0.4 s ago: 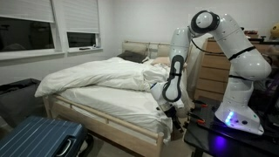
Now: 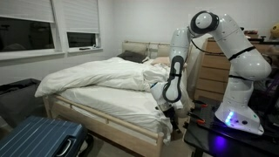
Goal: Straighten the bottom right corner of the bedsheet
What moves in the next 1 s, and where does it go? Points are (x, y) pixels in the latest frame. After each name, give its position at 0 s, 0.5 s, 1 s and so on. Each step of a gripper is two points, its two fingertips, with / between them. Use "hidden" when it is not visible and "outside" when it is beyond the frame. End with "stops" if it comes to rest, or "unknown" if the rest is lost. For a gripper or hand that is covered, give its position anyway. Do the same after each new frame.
gripper: (177, 125)/(180, 132) (161, 121)/(160, 128) (152, 109)/(149, 116)

